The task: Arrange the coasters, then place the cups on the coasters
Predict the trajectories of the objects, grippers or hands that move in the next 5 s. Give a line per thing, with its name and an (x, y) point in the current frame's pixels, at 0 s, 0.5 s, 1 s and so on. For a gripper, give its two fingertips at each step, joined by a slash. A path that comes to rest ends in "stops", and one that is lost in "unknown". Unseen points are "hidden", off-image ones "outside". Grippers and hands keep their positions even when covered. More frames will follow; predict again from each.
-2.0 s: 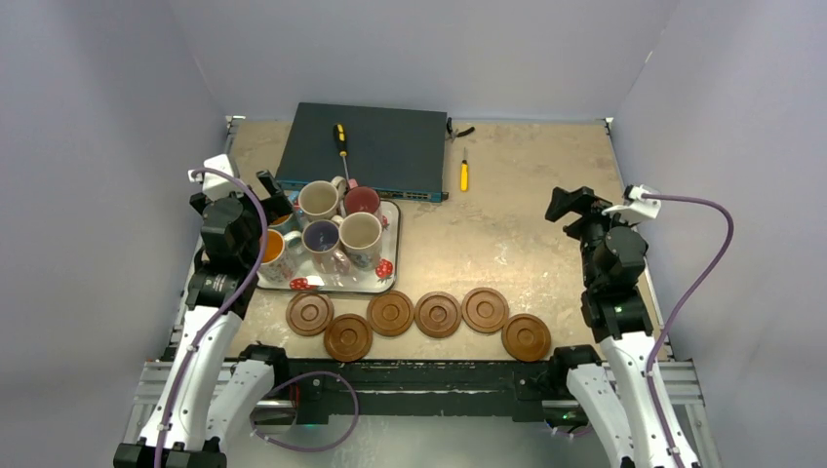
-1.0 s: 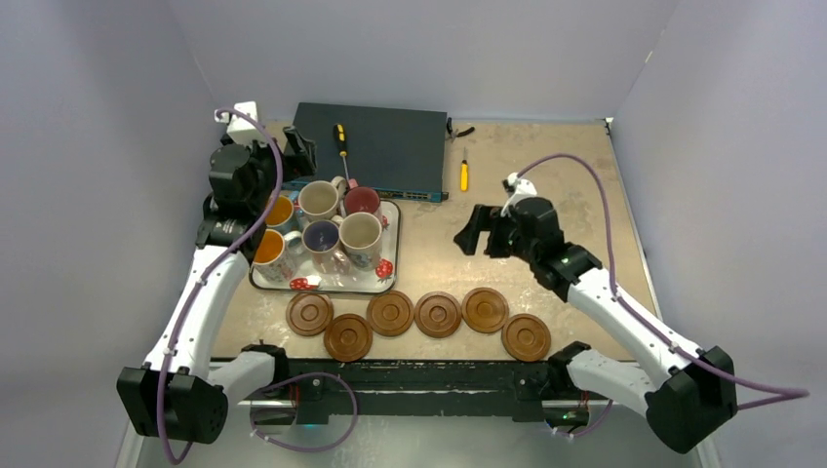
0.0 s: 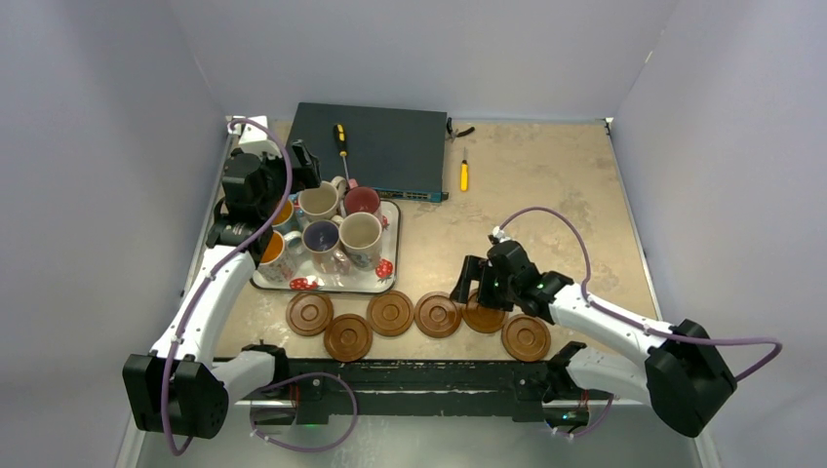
brown wooden coaster: (485, 309) (482, 301) (483, 275) (487, 241) (488, 213) (487, 203) stops
robot's right gripper: (450, 295)/(478, 300) (450, 287)/(476, 294) (456, 261)/(478, 269) (467, 218)/(486, 227) (472, 192)/(488, 202) (473, 183)/(487, 192) (471, 182)/(488, 191) (484, 199)/(507, 207) (484, 274)/(508, 285) (482, 300)/(510, 314) (478, 308)/(507, 323)

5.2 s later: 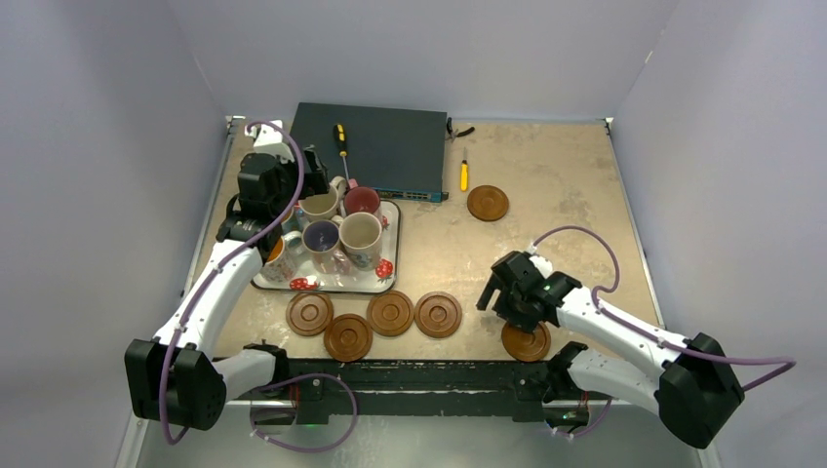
brown wooden coaster: (526, 337) (522, 335) (522, 335) (522, 335) (522, 335) (522, 330) (512, 304) (505, 291) stops
robot's right gripper: (478, 305)/(507, 321) (469, 283)/(491, 294) (470, 278)/(501, 295) (480, 304)/(508, 320) (482, 304)/(504, 317) (480, 306)/(505, 315) (474, 273)/(498, 282) (472, 248)/(500, 263) (481, 273)/(506, 283) (479, 271)/(500, 278) (479, 276)/(500, 282)

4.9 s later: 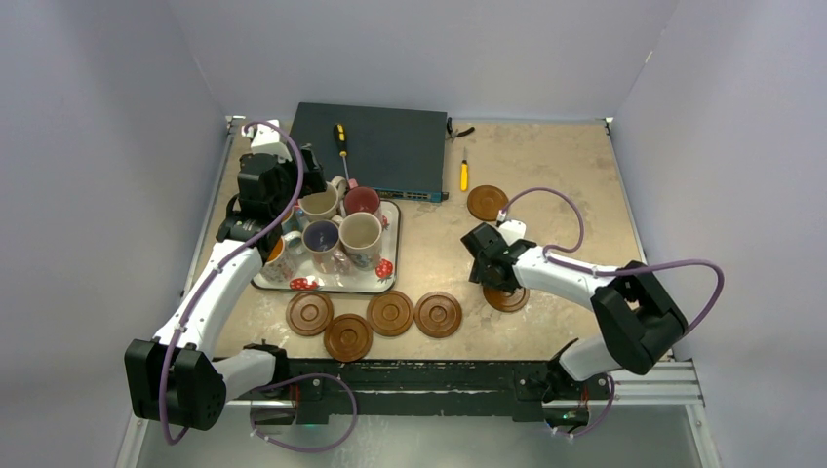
brown wooden coaster: (505, 291) (510, 284) (524, 263) (532, 248) (532, 248) (532, 248) (533, 247) (537, 237) (535, 225) (532, 216) (531, 212)
robot's right gripper: (479, 276)/(500, 282) (487, 272)/(504, 278) (508, 243)/(522, 250) (511, 211)/(542, 226) (514, 243)/(546, 259) (511, 254)/(542, 270) (516, 251)/(547, 267) (519, 238)/(550, 252) (515, 228)/(546, 239) (512, 221)/(543, 230) (511, 217)/(541, 224)

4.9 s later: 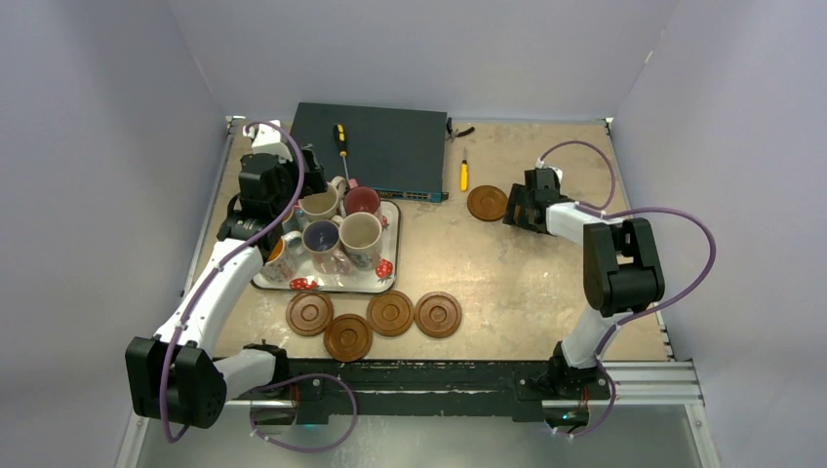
brown wooden coaster: (438, 314) (438, 314) (438, 314) (438, 314) (438, 314) (438, 314) (438, 314) (438, 314) (441, 312) (455, 300) (473, 284)
robot's right gripper: (511, 217)/(541, 225) (509, 218)/(541, 225) (513, 219)/(545, 229) (516, 224)/(547, 233) (517, 219)/(545, 227) (513, 222)/(545, 231) (447, 265)/(478, 264) (437, 308)/(466, 303) (443, 308)/(469, 304) (460, 292)/(488, 293) (473, 269)/(503, 271)

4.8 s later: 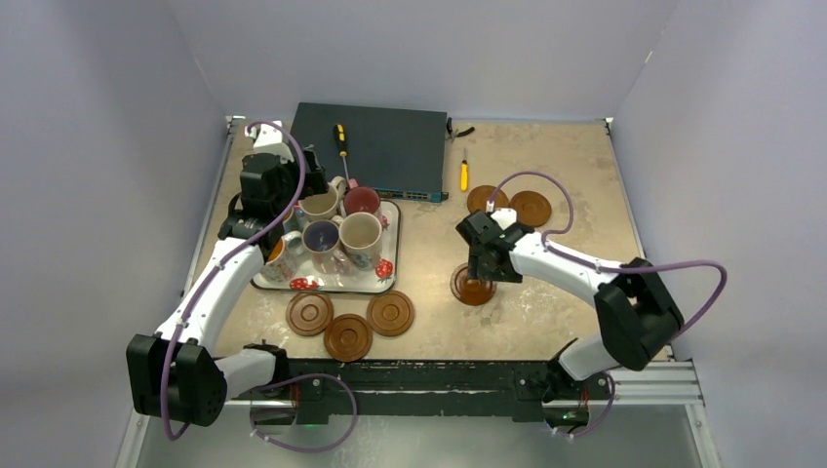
brown wooden coaster: (473, 284) (473, 284) (473, 284) (473, 284) (477, 282) (490, 271) (496, 260) (503, 249) (508, 241) stops
robot's right gripper: (479, 273)/(506, 276) (456, 279)/(481, 278) (449, 288)/(471, 286) (446, 287)/(467, 284) (453, 278)/(472, 277) (469, 258)/(489, 260) (482, 241)/(500, 244) (487, 231)/(505, 234) (490, 226)/(507, 230) stops

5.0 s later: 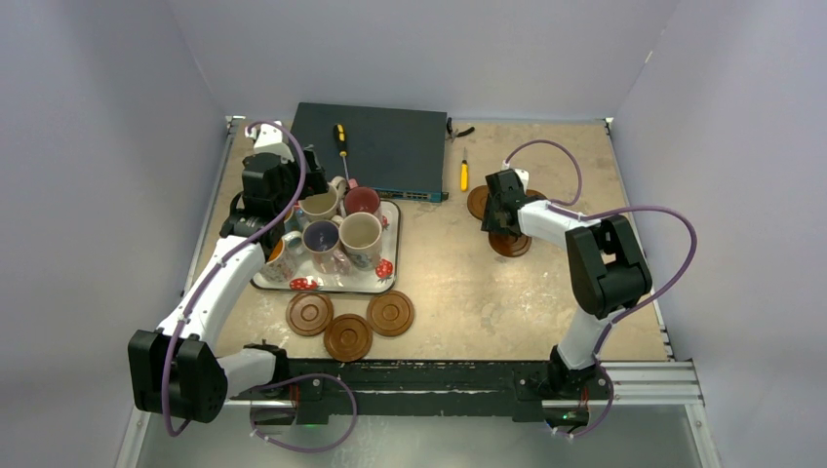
robot's right gripper: (491, 224)/(508, 227) (491, 224)/(512, 228) (492, 211)/(517, 214) (494, 240)/(523, 246) (499, 246)/(526, 255) (496, 244)/(522, 253) (495, 241)/(520, 250) (497, 236)/(526, 245) (452, 257)/(480, 256) (386, 287)/(416, 278) (386, 304)/(415, 293)

